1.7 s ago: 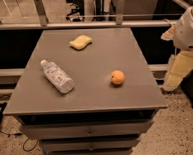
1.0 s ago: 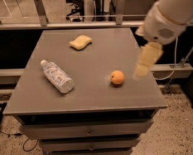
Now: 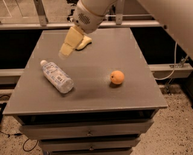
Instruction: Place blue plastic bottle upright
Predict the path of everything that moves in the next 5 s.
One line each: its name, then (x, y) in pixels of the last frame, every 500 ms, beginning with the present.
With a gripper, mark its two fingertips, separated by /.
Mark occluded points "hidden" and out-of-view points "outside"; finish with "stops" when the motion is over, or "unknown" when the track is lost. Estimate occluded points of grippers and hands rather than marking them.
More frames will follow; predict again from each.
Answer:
clear plastic bottle with blue label: (58, 77) (58, 77) (58, 77) (58, 77) (58, 76) (59, 76) (60, 75) (62, 66) (59, 50) (55, 35) (56, 30)
robot gripper with yellow fingers: (62, 57)/(80, 26) (47, 61)/(74, 36) (38, 66)/(70, 43) (34, 71)/(67, 47) (36, 74)/(65, 53) (42, 76)/(64, 58) (48, 77)/(62, 63) (49, 69)/(63, 56) (43, 50)/(56, 38) (37, 33)/(49, 21) (38, 27)/(49, 14)

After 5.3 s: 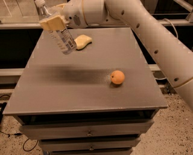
clear plastic bottle with blue label: (57, 28) (62, 28) (67, 28) (72, 28) (77, 28) (83, 29) (84, 33) (82, 36) (83, 38) (84, 40) (84, 43)
robot gripper with yellow fingers: (40, 24)/(50, 10) (46, 25)/(55, 9) (51, 26)/(59, 8) (57, 26)/(65, 8) (64, 27)/(72, 9) (71, 28)/(79, 11) (72, 31)/(80, 16) (71, 35)/(78, 19) (73, 37)/(80, 22) (74, 38)/(81, 24) (73, 42)/(81, 26)

